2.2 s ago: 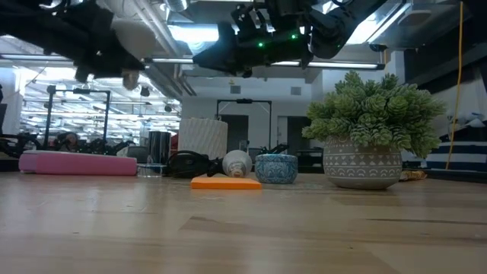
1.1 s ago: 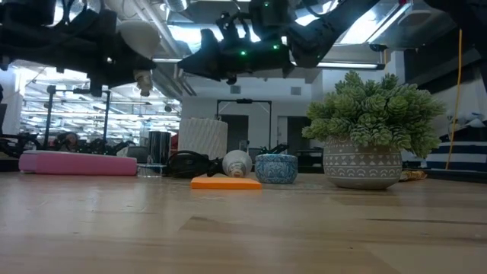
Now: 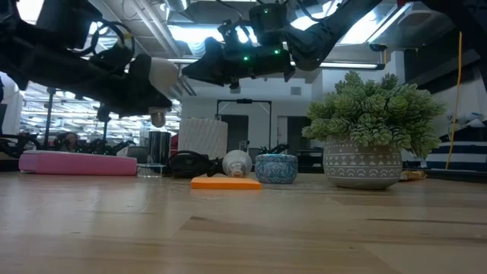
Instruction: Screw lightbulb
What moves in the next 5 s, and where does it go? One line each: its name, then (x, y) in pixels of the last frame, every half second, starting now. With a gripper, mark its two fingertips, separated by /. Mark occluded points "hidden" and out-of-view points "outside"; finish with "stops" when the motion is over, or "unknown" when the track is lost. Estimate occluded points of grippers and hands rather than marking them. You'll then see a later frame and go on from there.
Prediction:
large white flood light bulb: (160, 87) (159, 82) (158, 77) (148, 79) (140, 87) (148, 88) (156, 92) (161, 97) (161, 99) stops
robot's left gripper: (164, 111)/(171, 106) (169, 114)/(176, 110) (164, 101)/(172, 95) (153, 104)/(162, 96) (144, 110)/(153, 104) (152, 109)/(161, 104) (160, 113)/(169, 108) (164, 119)/(173, 115) (164, 125)/(173, 122) stops
robot's right gripper: (182, 69)/(187, 73) (182, 69)/(187, 73) (183, 70)/(188, 74) (183, 70)/(188, 74) (183, 70)/(188, 74) (183, 70)/(188, 74) (182, 69)/(187, 73) (182, 69)/(187, 73) (181, 67)/(185, 71) (172, 54)/(176, 58) (172, 66)/(177, 69)

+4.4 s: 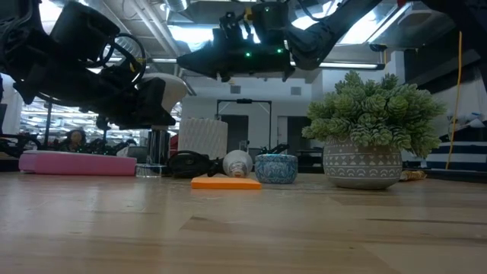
robot's left gripper: (164, 127)/(173, 125) (166, 125)/(174, 123) (165, 126)/(174, 124) (165, 126)/(174, 123) (166, 126)/(175, 123) (166, 127)/(178, 123) (162, 123)/(175, 121) (161, 122)/(174, 120) (160, 123)/(173, 121) (156, 127)/(169, 127) (147, 117)/(161, 118)
robot's right gripper: (175, 56)/(178, 61) (172, 64)/(177, 67) (173, 73)/(178, 76) (171, 72)/(174, 75) (171, 74)/(174, 77) (171, 76)/(174, 79) (171, 77)/(174, 80) (171, 77)/(175, 80) (164, 78)/(168, 81) stops

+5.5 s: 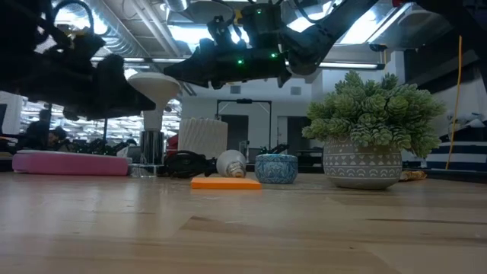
robot's left gripper: (139, 111)/(152, 105) (134, 85)/(140, 70) (131, 78)/(132, 78) (136, 82)/(136, 82) (133, 64)/(133, 64) (137, 64)/(137, 64) (134, 62)/(134, 62) (132, 71)/(132, 71) (130, 77)/(130, 77) (133, 81)/(133, 81) (133, 81)/(133, 81)

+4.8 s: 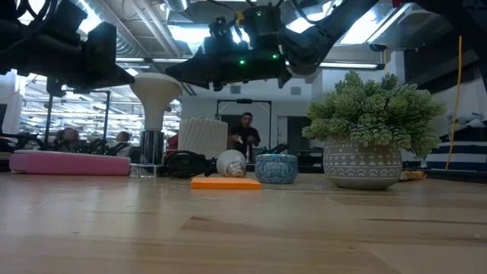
robot's left gripper: (133, 81)/(133, 81) (132, 83)/(132, 83) (130, 81)/(130, 81) (134, 69)/(134, 69) (136, 77)/(136, 77) (137, 79)/(137, 79) (138, 81)/(138, 81) (138, 77)/(138, 77) (154, 65)/(154, 65) (143, 70)/(143, 70) (146, 73)/(146, 73)

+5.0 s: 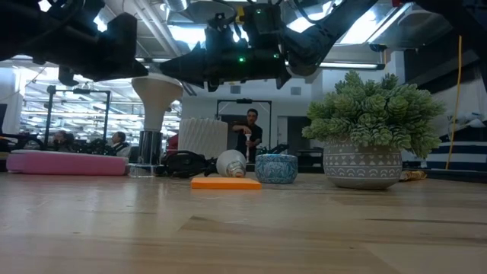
large white flood light bulb: (155, 101) (157, 103) (151, 124) (135, 144) stops
small round white light bulb: (231, 164) (231, 164) (231, 164) (231, 164) (231, 164) (231, 164) (231, 164) (234, 165) (251, 165) (285, 165) (290, 167)
orange sticky note pad: (226, 183) (226, 183) (226, 183) (226, 183) (226, 183) (226, 183) (225, 183) (228, 182) (244, 181) stops
blue patterned tin: (276, 169) (276, 169) (276, 169) (276, 169) (276, 169) (276, 169) (276, 169) (280, 169) (295, 169) (298, 169) (304, 170)
coiled black power cord: (189, 165) (189, 165) (189, 165) (189, 165) (189, 165) (189, 165) (189, 165) (189, 165) (193, 165) (202, 165) (202, 165)
robot's right gripper: (160, 72)/(163, 77) (160, 71)/(160, 77) (159, 71)/(160, 77) (159, 71)/(160, 77) (160, 70)/(161, 76) (156, 35)/(153, 48) (170, 124)/(175, 126) (191, 191)/(198, 186) (233, 201)/(237, 195) (255, 192)/(258, 186) (265, 127)/(268, 127)

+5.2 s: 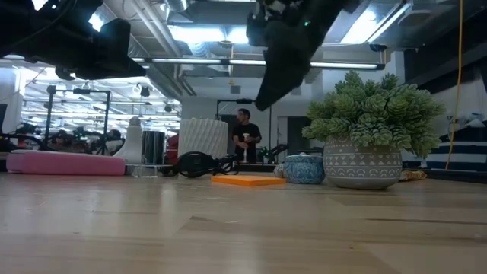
small round white light bulb: (290, 167) (289, 167) (277, 165) (273, 164) stops
orange sticky note pad: (248, 180) (248, 180) (257, 179) stops
green plant in patterned grey pot: (368, 133) (403, 134) (427, 135) (431, 135) stops
robot's left gripper: (143, 72)/(143, 72) (143, 72)/(143, 72) (143, 72)/(143, 72) (143, 72)/(143, 72) (144, 59)/(144, 59) (134, 31)/(137, 30) (122, 23)/(134, 21) (125, 10)/(139, 7) (122, 54)/(135, 49) (119, 92)/(133, 90) (117, 116)/(133, 118)
robot's right gripper: (261, 106)/(263, 109) (317, 176)/(314, 171) (357, 183)/(355, 173) (344, 162)/(342, 153) (338, 146)/(338, 138) (295, 122)/(296, 116) (235, 102)/(237, 102) (231, 98)/(233, 99) stops

